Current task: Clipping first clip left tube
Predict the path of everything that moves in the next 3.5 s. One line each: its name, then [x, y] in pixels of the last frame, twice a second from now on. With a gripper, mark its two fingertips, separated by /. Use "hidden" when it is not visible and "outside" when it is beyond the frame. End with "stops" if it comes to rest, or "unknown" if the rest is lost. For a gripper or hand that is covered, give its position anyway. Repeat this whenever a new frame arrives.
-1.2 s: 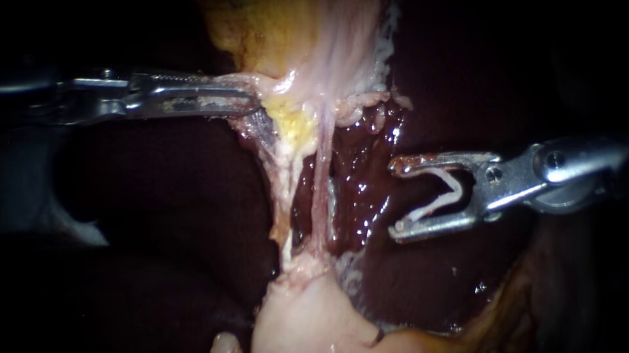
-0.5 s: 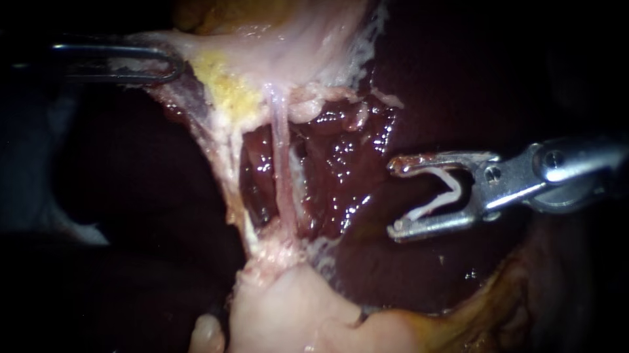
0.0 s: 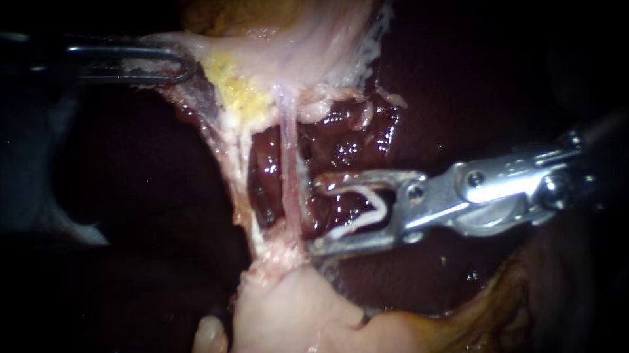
white surgical clip: [357, 210] [302, 235] [278, 250] [254, 263] [233, 266] [215, 275] stops
left gripper: [197, 66]/[194, 73] [200, 66]/[196, 73] [205, 67]/[202, 74] [210, 68]/[207, 75] stops
right gripper: [316, 183]/[308, 249] [264, 209]/[258, 273] [241, 225]/[240, 286] [217, 241]/[220, 299] [202, 245]/[196, 299] [186, 257]/[177, 311] [182, 265]/[175, 302] [182, 270]/[178, 287]

